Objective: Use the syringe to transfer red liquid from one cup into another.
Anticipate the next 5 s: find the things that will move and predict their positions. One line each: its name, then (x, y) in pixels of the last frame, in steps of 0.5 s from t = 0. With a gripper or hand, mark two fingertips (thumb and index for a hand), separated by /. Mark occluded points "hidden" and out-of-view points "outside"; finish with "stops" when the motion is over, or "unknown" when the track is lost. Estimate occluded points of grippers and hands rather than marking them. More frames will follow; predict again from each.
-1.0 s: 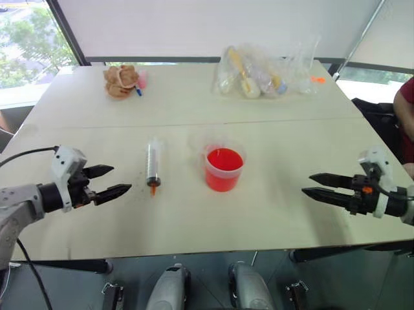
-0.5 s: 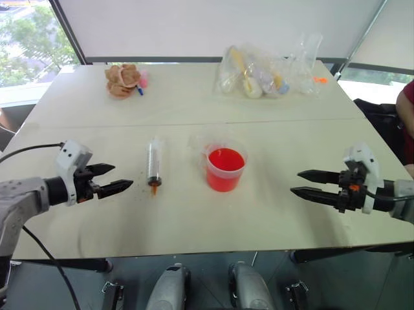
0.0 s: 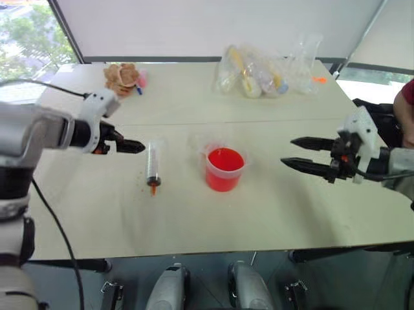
clear syringe with orange tip: (154, 165) (154, 165) (157, 158) (181, 143) (228, 127) (257, 118) (248, 132) (250, 128) (246, 123) (253, 119) (238, 97)
left gripper: (146, 148)/(125, 138) (161, 159)/(145, 148) (169, 152)/(152, 145) (198, 135)/(182, 126) (248, 119)/(231, 108) (279, 116)/(261, 102) (267, 130)/(253, 114) (269, 128)/(255, 112) (262, 127)/(246, 114) (269, 124)/(253, 110) (255, 97)/(238, 86)
right gripper: (280, 160)/(290, 141) (263, 148)/(272, 121) (266, 155)/(275, 131) (278, 134)/(290, 112) (293, 102)/(309, 80) (288, 88)/(305, 67) (264, 100)/(274, 80) (261, 92)/(264, 87) (257, 84)/(261, 79) (279, 76)/(296, 56) (291, 62)/(311, 43)
human hand: (404, 144)/(408, 149) (398, 130)/(396, 136) (387, 133)/(390, 140) (390, 134)/(394, 142) (389, 133)/(396, 145) outside outside outside outside outside outside

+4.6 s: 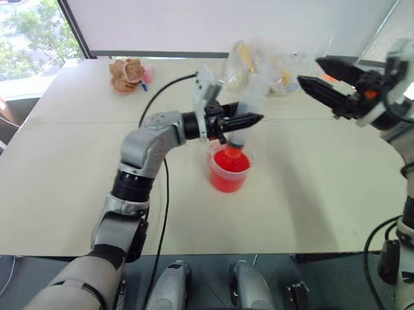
clear syringe with orange tip: (246, 115) (236, 93) (229, 76) (228, 81) (227, 86) (227, 90) (229, 88) (231, 90) (229, 94) (228, 89) (219, 85)
left gripper: (264, 116)/(246, 103) (252, 92)/(236, 82) (245, 76)/(230, 66) (244, 83)/(229, 73) (243, 90)/(228, 79) (243, 94)/(228, 83) (244, 93)/(229, 82) (246, 91)/(231, 80) (245, 92)/(230, 80) (244, 86)/(229, 75) (236, 77)/(219, 68)
right gripper: (298, 77)/(316, 60) (289, 58)/(310, 39) (268, 47)/(290, 25) (257, 49)/(276, 26) (246, 52)/(263, 27) (240, 50)/(250, 31) (239, 45)/(242, 40) (241, 48)/(243, 43) (239, 59)/(242, 52) (243, 60)/(250, 49) (265, 69)/(281, 54)
human hand: outside outside outside outside outside (379, 125)/(386, 137) (378, 125)/(388, 138) (379, 125)/(388, 139) (377, 125)/(387, 139) (380, 125)/(389, 139) (390, 127)/(395, 137)

